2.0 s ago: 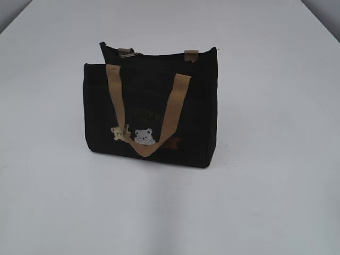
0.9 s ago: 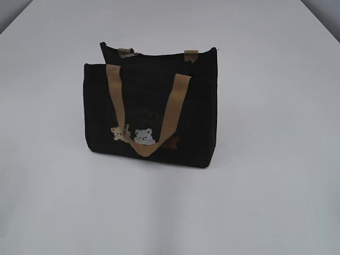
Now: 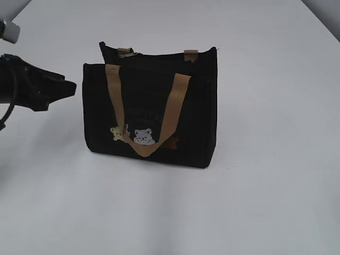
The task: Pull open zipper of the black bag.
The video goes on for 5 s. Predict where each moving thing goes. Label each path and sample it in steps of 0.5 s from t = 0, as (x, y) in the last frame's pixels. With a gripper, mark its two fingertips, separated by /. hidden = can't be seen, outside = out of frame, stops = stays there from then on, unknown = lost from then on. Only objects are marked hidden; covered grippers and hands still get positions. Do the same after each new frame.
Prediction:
black tote bag with tan straps: (151, 106) (152, 106) (154, 106) (159, 106) (165, 106) (173, 105) (181, 104) (176, 106) (171, 107) stops
robot's left gripper: (65, 82)/(75, 90) (81, 83)/(92, 100) (108, 89)/(110, 91) (109, 89)/(111, 91) (109, 89)/(111, 91) (110, 88)/(112, 91) (116, 85)/(117, 88) (112, 88)/(114, 91) stops
robot's right gripper: outside outside (324, 70)/(339, 70) (169, 24)/(176, 22) (147, 52)/(153, 48) (156, 44)/(156, 44) (177, 33)/(177, 33) (173, 17)/(177, 18) (149, 36)/(155, 36) (157, 49)/(162, 47) (159, 47)/(159, 47)

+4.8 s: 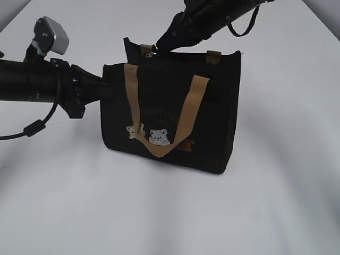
robot's right gripper: (160, 47)/(160, 47) (161, 53)/(161, 53) (158, 47)/(158, 47) (160, 52)/(160, 52) (158, 58)/(160, 57) (152, 55)/(157, 54) (142, 57)/(147, 55) (149, 55)/(149, 55) (149, 38)/(151, 37) (130, 44)/(136, 43) (129, 47)/(135, 47)

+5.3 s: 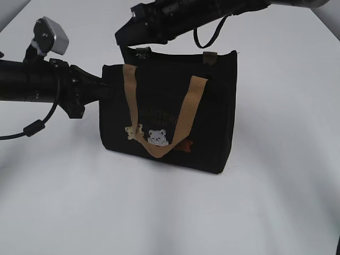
robot's right gripper: (118, 38)/(125, 39) (125, 40)/(132, 42) (131, 43)/(138, 44) (135, 49)/(142, 49) (135, 53)/(144, 52) (138, 54)/(138, 54) (147, 42)/(147, 42) (135, 44)/(148, 50) (127, 56)/(141, 62) (124, 58)/(133, 61) (129, 58)/(139, 61)

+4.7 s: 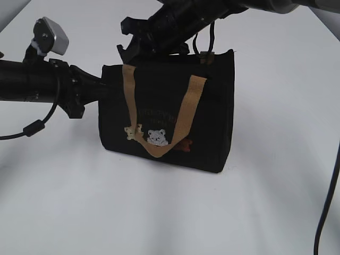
robot's left gripper: (111, 89)/(112, 92) (111, 89)/(112, 92) (111, 89)/(112, 92) (111, 89)/(112, 92) (111, 89)/(112, 92) (108, 89)/(110, 92) (66, 65)/(80, 65) outside/(7, 94) outside stops
robot's right gripper: (125, 61)/(133, 64) (127, 55)/(138, 59) (131, 48)/(140, 53) (138, 52)/(139, 52) (168, 44)/(169, 44) (224, 26)/(226, 26) (246, 40)/(265, 39) outside outside stops

